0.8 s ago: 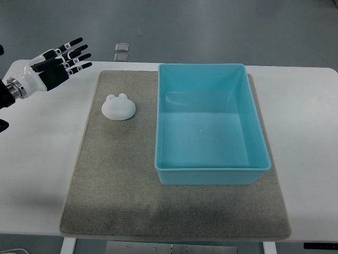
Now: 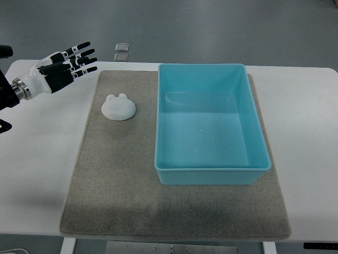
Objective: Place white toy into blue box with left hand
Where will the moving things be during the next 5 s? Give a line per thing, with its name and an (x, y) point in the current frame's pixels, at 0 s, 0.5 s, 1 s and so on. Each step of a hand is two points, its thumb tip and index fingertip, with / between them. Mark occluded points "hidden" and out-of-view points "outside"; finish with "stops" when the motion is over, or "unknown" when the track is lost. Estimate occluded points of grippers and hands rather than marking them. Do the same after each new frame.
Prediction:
white plush bunny toy: (118, 108) (118, 108) (118, 108) (118, 108) (116, 110) (113, 86) (117, 55) (147, 40) (190, 69) (197, 92) (199, 101)
black and white robot hand: (69, 67)/(89, 43) (82, 87)/(102, 59) (96, 107)/(116, 75) (108, 122)/(127, 90) (115, 121)/(126, 102) (112, 95)/(121, 77) (118, 63)/(125, 43) (147, 49)/(157, 27) (189, 78)/(203, 57) (196, 101)/(209, 82) (197, 110)/(210, 91)

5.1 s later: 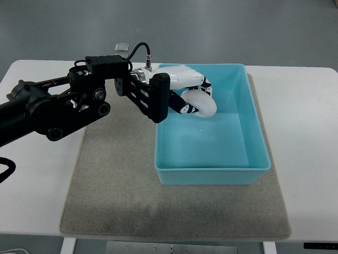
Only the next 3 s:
white plush bunny toy: (199, 102) (193, 109) (188, 117) (184, 121) stops
black and white robot hand: (198, 111)/(211, 92) (173, 90)/(181, 63) (148, 69)/(152, 35) (118, 58)/(125, 24) (82, 64)/(102, 41) (78, 64)/(101, 43) (79, 62)/(103, 40)

